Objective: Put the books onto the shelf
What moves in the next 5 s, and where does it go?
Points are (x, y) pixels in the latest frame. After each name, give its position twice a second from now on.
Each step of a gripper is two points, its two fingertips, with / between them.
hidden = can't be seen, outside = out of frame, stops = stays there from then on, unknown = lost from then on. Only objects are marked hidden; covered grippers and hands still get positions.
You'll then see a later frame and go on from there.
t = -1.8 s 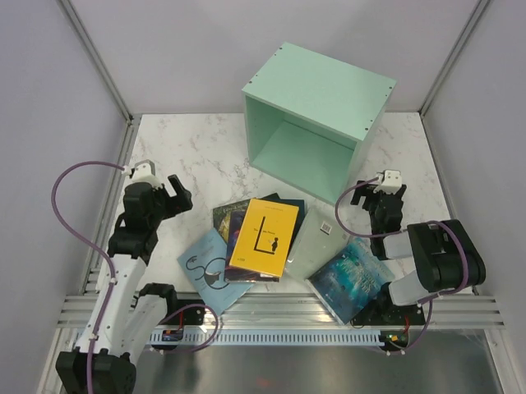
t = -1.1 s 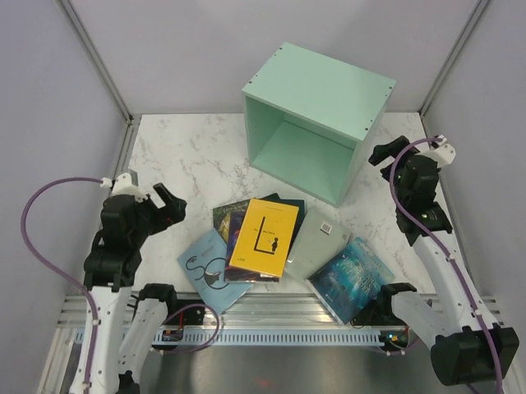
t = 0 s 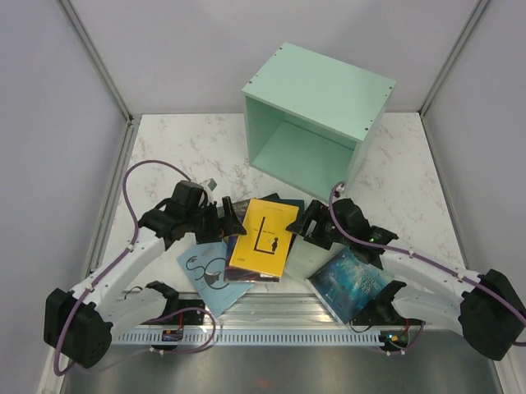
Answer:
yellow book: (264, 236) (264, 236) (264, 237) (295, 170) (328, 102) (345, 87) (351, 95) stops
robot's left gripper: (222, 238)/(245, 231) (230, 246)/(252, 239) (233, 244)/(255, 237) (216, 220)/(240, 215) (212, 224)/(236, 220) stops
robot's right gripper: (287, 228)/(303, 237) (277, 227)/(286, 233) (278, 225)/(279, 225) (297, 201)/(299, 201) (332, 90)/(333, 91) (365, 70)/(366, 71) (379, 88)/(379, 89) (382, 89)/(382, 90) (380, 82)/(388, 97) (382, 99)/(397, 117) (381, 110)/(398, 127)

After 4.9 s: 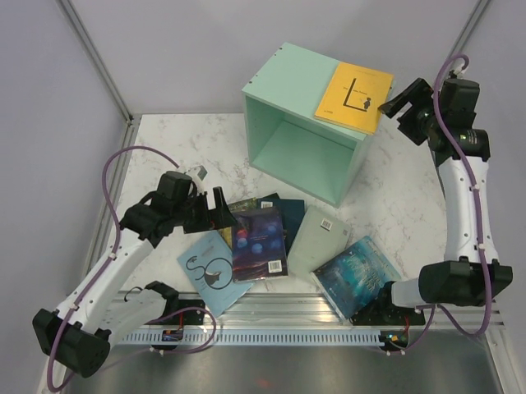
dark purple book: (259, 244) (259, 244) (259, 244) (256, 243) (252, 242) (245, 229) (235, 205) (240, 135) (300, 69) (349, 65) (354, 81)
robot's left gripper: (211, 226)/(236, 221) (213, 239)/(237, 234) (222, 247)/(245, 239) (230, 247)/(250, 239) (234, 248)/(253, 239) (219, 226)/(240, 219) (181, 206)/(207, 200) (170, 215)/(195, 207) (172, 222)/(196, 213) stops
robot's right gripper: (382, 108)/(399, 126) (296, 198)/(315, 200) (268, 228)/(288, 229) (267, 242)/(282, 245) (264, 243)/(268, 245) (254, 231)/(258, 231) (243, 196)/(247, 196) (238, 130)/(242, 132) (340, 46)/(341, 51) (367, 67)/(367, 73) (375, 78)/(376, 83)

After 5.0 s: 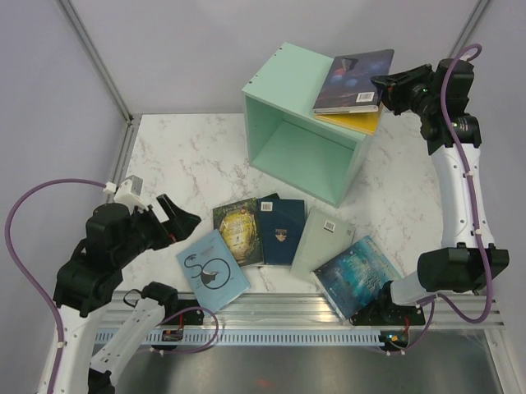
dark purple book: (353, 82) (353, 92) stops
light blue illustrated book: (213, 271) (213, 271) (213, 271) (213, 271) (213, 271) (213, 271) (210, 272) (207, 271) (205, 243) (205, 164) (235, 117)
green and gold book: (239, 233) (239, 233) (239, 233) (239, 233) (239, 233) (239, 233) (236, 234) (233, 235) (231, 236) stops
robot's left gripper: (174, 225)/(199, 216) (176, 224)/(201, 215) (177, 224)/(202, 213) (192, 230)/(217, 219) (202, 227)/(226, 215) (188, 242)/(211, 226) (189, 246)/(210, 228) (191, 247)/(212, 229) (185, 234)/(207, 218) (170, 230)/(194, 214) (170, 233)/(194, 217)
robot's right gripper: (375, 79)/(376, 84) (376, 87)/(378, 100) (388, 90)/(398, 114) (399, 125)/(414, 144) (297, 216)/(319, 223) (245, 250)/(265, 254) (234, 275)/(250, 281) (228, 284)/(231, 286) (231, 273)/(231, 273) (232, 198)/(232, 198) (291, 83)/(291, 83)

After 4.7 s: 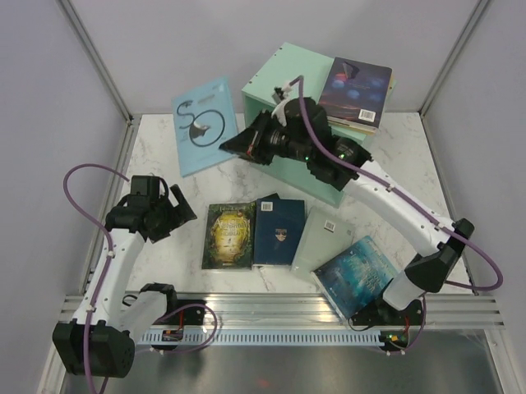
light blue illustrated book: (205, 126) (262, 108) (319, 90) (355, 79) (355, 82) (356, 86) stops
robot's left gripper: (170, 232)/(194, 216) (170, 233)/(194, 217) (171, 232)/(195, 216) (172, 230)/(196, 214) (172, 231)/(196, 215) (172, 231)/(196, 215) (172, 231)/(196, 215) (182, 229)/(205, 215) (246, 235)/(268, 231) (289, 257)/(310, 255) (310, 267)/(322, 264)
robot's right gripper: (226, 146)/(226, 146) (350, 73)/(350, 73) (356, 89)/(356, 89) (357, 98)/(357, 98) (362, 96)/(364, 106) (374, 98)/(376, 111) (390, 110)/(393, 123) (382, 140)/(388, 151) (335, 235)/(342, 243) (335, 246)/(339, 249) (335, 246)/(338, 248)

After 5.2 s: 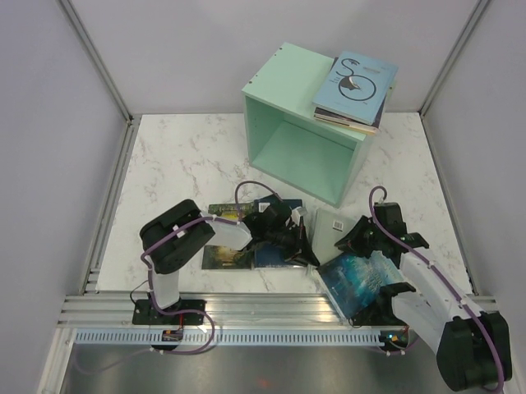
yellow book: (354, 97) (354, 97) (354, 97) (354, 97) (356, 92) (362, 89) stops
dark purple book: (353, 94) (353, 94) (353, 94) (353, 94) (355, 88) (361, 85) stops
light blue illustrated book: (355, 87) (355, 87) (355, 87) (355, 87) (357, 82) (364, 79) stops
pale grey-green book: (332, 243) (305, 226) (296, 206) (309, 182) (319, 166) (321, 165) (319, 168) (318, 171) (318, 172) (320, 169) (328, 163)
mint green shelf: (316, 123) (316, 123) (316, 123) (316, 123) (320, 118) (325, 115) stops
robot's left gripper: (317, 265)/(318, 265) (295, 250)/(297, 249) (272, 225)/(273, 224) (294, 191)/(296, 190) (305, 176)/(307, 175) (305, 182)/(321, 173) (261, 181)/(282, 175) (278, 199)/(279, 199) (288, 199)/(288, 199) (293, 200)/(293, 200) (303, 193)/(304, 193)
robot's right gripper: (336, 245)/(338, 247) (330, 225)/(348, 240) (326, 238)/(339, 254) (329, 243)/(342, 259) (333, 256)/(347, 273) (334, 258)/(349, 275) (333, 256)/(347, 273) (332, 255)/(347, 272) (334, 260)/(348, 277) (334, 264)/(350, 280) (334, 266)/(350, 282)

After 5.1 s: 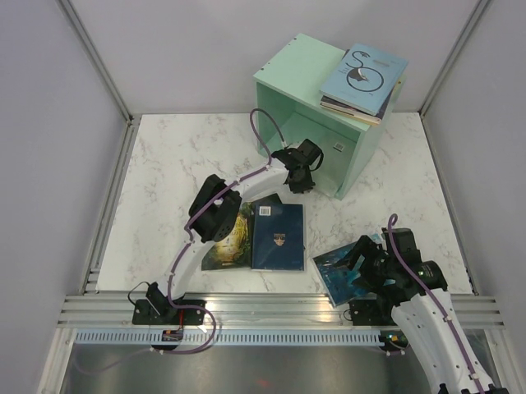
teal ocean book: (358, 270) (358, 269) (358, 269) (358, 268) (358, 268) (347, 271) (330, 273) (322, 274) stops
navy book with crest: (279, 237) (279, 237) (279, 237) (279, 237) (279, 237) (277, 238) (261, 240) (252, 241) (247, 241) stops
green and gold book: (228, 236) (228, 236) (228, 236) (228, 236) (228, 236) (226, 236) (200, 239) (179, 240) stops
robot's left gripper: (304, 192)/(308, 191) (302, 191)/(320, 184) (270, 190)/(290, 184) (302, 226)/(319, 227) (304, 247)/(320, 250) (291, 250)/(306, 254) (268, 240)/(284, 240) (279, 256)/(294, 259) (284, 279)/(298, 283) (297, 280)/(309, 281) (305, 281)/(310, 279)
robot's right gripper: (334, 266)/(350, 282) (334, 269)/(351, 284) (332, 256)/(349, 270) (353, 251)/(373, 266) (392, 232)/(405, 246) (362, 236)/(370, 246) (286, 207)/(292, 212) (334, 231)/(346, 241) (336, 257)/(348, 267) stops

